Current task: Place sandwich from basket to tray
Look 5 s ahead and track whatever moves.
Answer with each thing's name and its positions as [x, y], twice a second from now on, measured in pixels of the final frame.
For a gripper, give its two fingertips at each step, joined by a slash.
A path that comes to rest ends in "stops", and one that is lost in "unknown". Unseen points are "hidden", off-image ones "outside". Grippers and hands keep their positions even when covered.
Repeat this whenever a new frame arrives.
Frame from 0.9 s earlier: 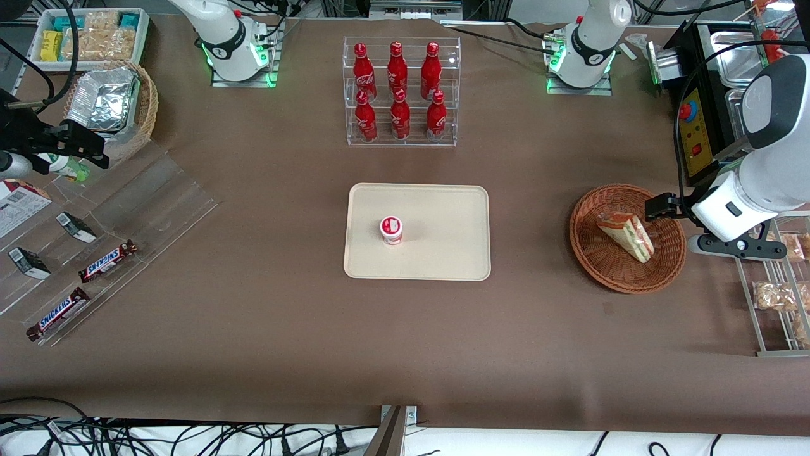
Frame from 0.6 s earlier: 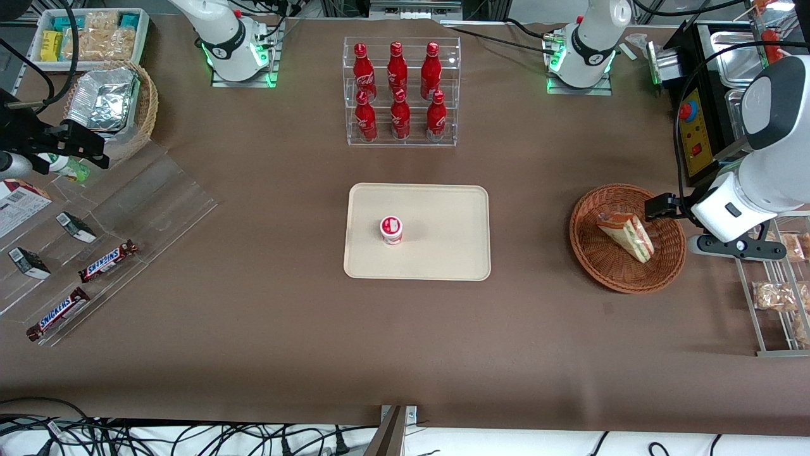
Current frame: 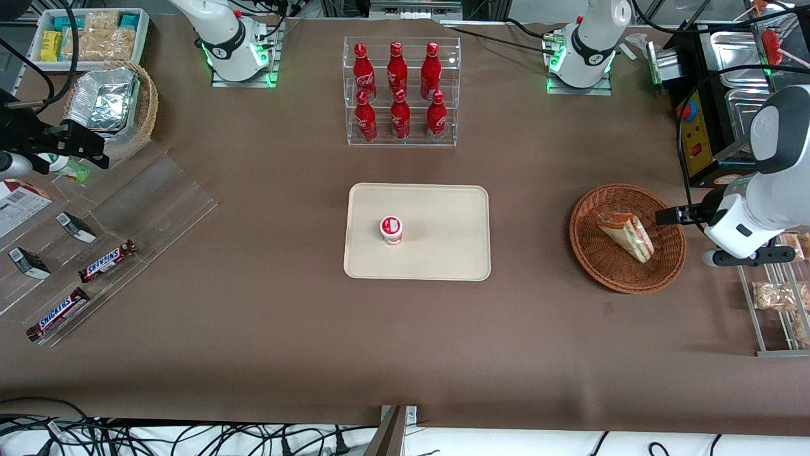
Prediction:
gripper: [659, 220]/[704, 216] [663, 235]/[700, 216] [637, 236]/[667, 214] [622, 235]/[648, 212] [621, 234]/[648, 211] [630, 235]/[658, 213] [625, 239]/[653, 217] [617, 237]/[646, 217] [614, 236]/[643, 217] [620, 231]/[632, 223] [626, 225]/[637, 219]

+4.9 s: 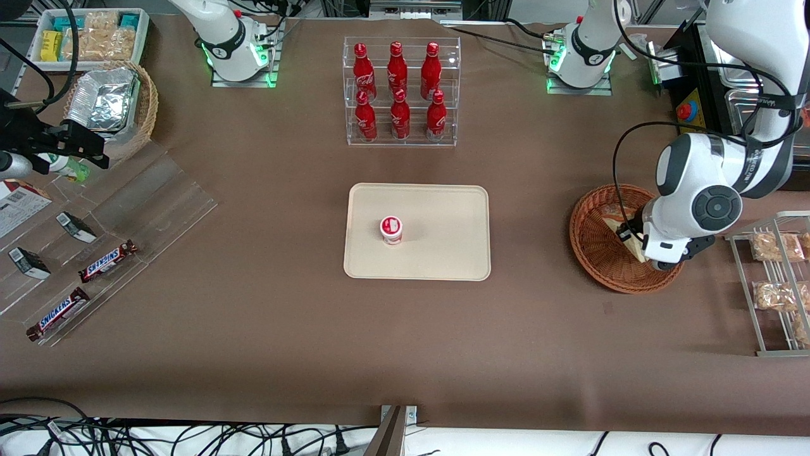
wrapped triangular sandwich: [629, 236] [603, 227] [544, 218] [486, 208] [463, 211] [457, 218] stops
gripper: [625, 227]/[636, 221] [602, 215]/[615, 210] [533, 196]/[547, 194] [467, 189]/[479, 189] [455, 197]/[467, 197] [449, 206]/[460, 205] [449, 210]/[460, 210] [448, 210]/[462, 210] [440, 215]/[473, 213] [468, 233]/[505, 226] [494, 236]/[533, 229]

